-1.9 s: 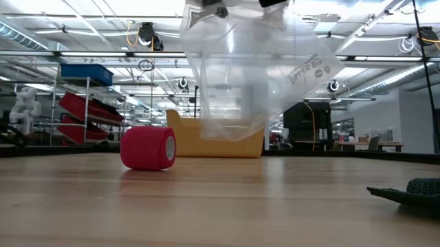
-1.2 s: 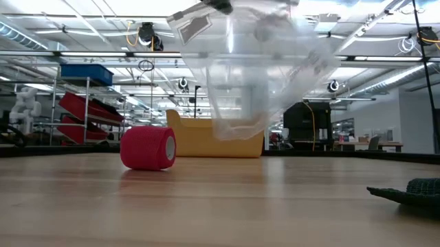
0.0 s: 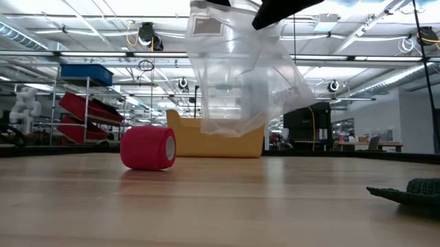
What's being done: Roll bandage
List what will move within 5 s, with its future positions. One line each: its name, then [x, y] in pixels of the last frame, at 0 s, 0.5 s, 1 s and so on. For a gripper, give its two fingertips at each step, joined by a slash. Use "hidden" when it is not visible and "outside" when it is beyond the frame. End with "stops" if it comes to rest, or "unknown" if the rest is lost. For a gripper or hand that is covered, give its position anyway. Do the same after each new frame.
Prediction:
clear plastic zipper bag: [242, 69] [228, 72] [213, 76] [202, 79] [196, 81] [194, 81] [192, 81] [191, 82] [190, 83] [187, 86] [186, 88]
red bandage roll: [148, 148] [148, 148] [148, 148] [148, 148] [148, 148] [148, 148] [145, 147] [136, 145] [132, 140] [150, 89] [191, 24]
robot's left gripper: [231, 8]/[231, 8] [215, 21]/[215, 21] [205, 28]/[205, 28] [199, 30]/[199, 30] [195, 28]/[195, 28] [194, 29]/[194, 29] [194, 29]/[194, 29] [194, 29]/[194, 29] [194, 29]/[194, 29] [187, 35]/[187, 35] [186, 36]/[186, 36]
robot's right gripper: [257, 26]/[257, 26] outside/[256, 4] outside [161, 96]/[176, 99] [141, 151]/[168, 152] [148, 148]/[176, 147] [137, 141]/[165, 143] [126, 136]/[141, 138] [128, 132]/[133, 132] [126, 88]/[130, 90] outside

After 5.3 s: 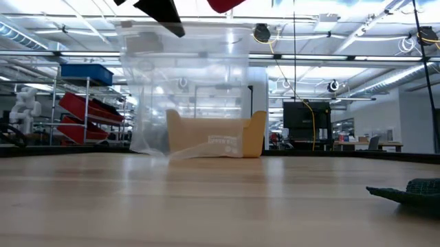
clear plastic zipper bag: [186, 88] [195, 86] [196, 87] [197, 87] [194, 81] [195, 86] [192, 86] [195, 82] [198, 86] stops
red bandage roll: [223, 0] [212, 0] [209, 0] [206, 0] [210, 16] [211, 4] [212, 23] [206, 18] [214, 7] [221, 5] [223, 10]
robot's left gripper: [186, 34]/[186, 34] [193, 31]/[193, 31] [194, 31]/[194, 31] [195, 32]/[195, 32] [195, 32]/[195, 32] [194, 32]/[194, 32] [194, 33]/[194, 33] [199, 30]/[199, 30] stops
robot's right gripper: outside outside [206, 4]/[209, 5] outside [208, 8]/[211, 10] outside [211, 18]/[214, 19] [205, 8]/[207, 10] outside outside [222, 1]/[225, 3]

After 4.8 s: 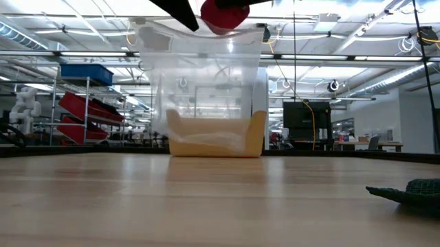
clear plastic zipper bag: [200, 84] [201, 84] [202, 85] [199, 83] [196, 82] [200, 79] [200, 78] [197, 75] [197, 62] [197, 49] [199, 43]
red bandage roll: [225, 12] [220, 7] [216, 1] [215, 7] [207, 11] [207, 10] [207, 27] [205, 29] [206, 30] [210, 26] [219, 15]
robot's left gripper: [200, 28]/[200, 28] [200, 28]/[200, 28] [200, 28]/[200, 28] [200, 28]/[200, 28] [200, 28]/[200, 28] [200, 28]/[200, 28] [200, 27]/[200, 27] [199, 24]/[199, 24] [199, 8]/[199, 8] outside outside
robot's right gripper: [223, 6]/[225, 7] outside outside [215, 1]/[217, 1] [211, 6]/[213, 7] [208, 3]/[210, 3] [207, 24]/[210, 25] [202, 16]/[205, 18] [205, 24]/[208, 26] [205, 8]/[208, 12] [225, 15]/[228, 18]

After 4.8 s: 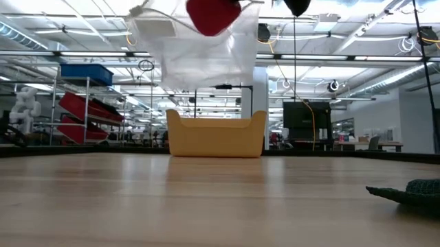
clear plastic zipper bag: [198, 44] [201, 43] [191, 36] [168, 52] [151, 49] [133, 46] [120, 38] [110, 26] [110, 27] [103, 18] [135, 26]
red bandage roll: [214, 10] [228, 23] [221, 5] [213, 0] [208, 2] [203, 5] [195, 3] [184, 0] [181, 0] [173, 0] [180, 13]
robot's right gripper: outside/[216, 0] [225, 11]/[228, 14] outside outside outside outside/[211, 1] outside outside outside outside outside

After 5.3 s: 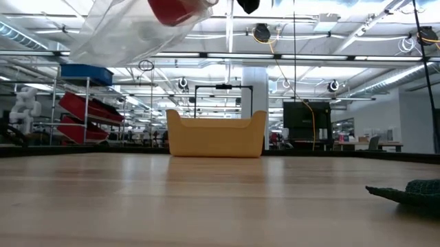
clear plastic zipper bag: [134, 25] [140, 38] [184, 48] [204, 46] [184, 75] [158, 76] [145, 97] [142, 100] [140, 97] [137, 94] [138, 89]
red bandage roll: [175, 2] [172, 4] [191, 67] [200, 78] [168, 120] [148, 124] [136, 138] [135, 142] [137, 142] stops
robot's left gripper: outside outside outside outside outside [156, 11]/[156, 11] [136, 53]/[136, 53] [137, 48]/[137, 48] [143, 30]/[143, 30] [133, 45]/[133, 46] [148, 28]/[146, 26]

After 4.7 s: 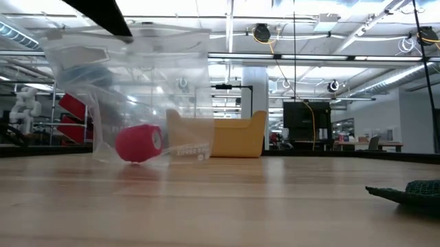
clear plastic zipper bag: [136, 93] [139, 86] [131, 159] stops
robot's left gripper: [137, 39]/[136, 39] [151, 20]/[150, 16] outside outside outside outside outside stops

